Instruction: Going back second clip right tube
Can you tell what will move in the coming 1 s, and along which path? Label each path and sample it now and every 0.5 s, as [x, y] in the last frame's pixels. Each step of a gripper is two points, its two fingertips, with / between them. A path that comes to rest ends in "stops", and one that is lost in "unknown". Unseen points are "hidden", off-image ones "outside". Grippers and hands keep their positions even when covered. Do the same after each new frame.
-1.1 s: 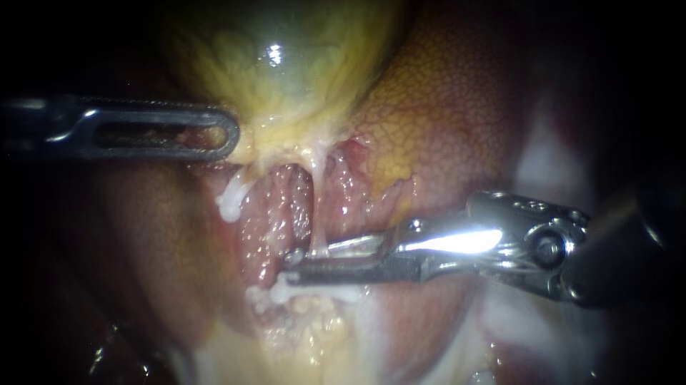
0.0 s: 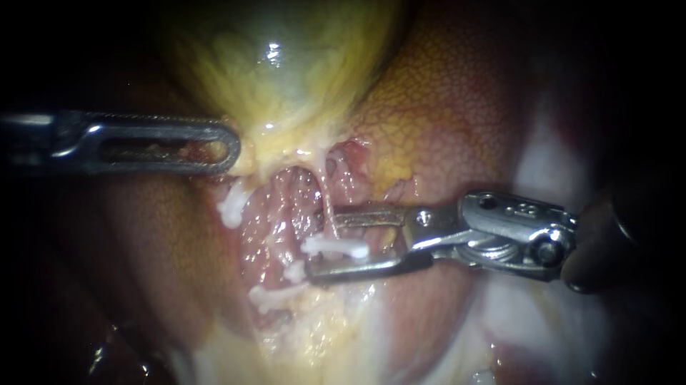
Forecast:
right gripper: [314, 215]/[307, 272] [354, 211]/[346, 278] [412, 190]/[412, 267]

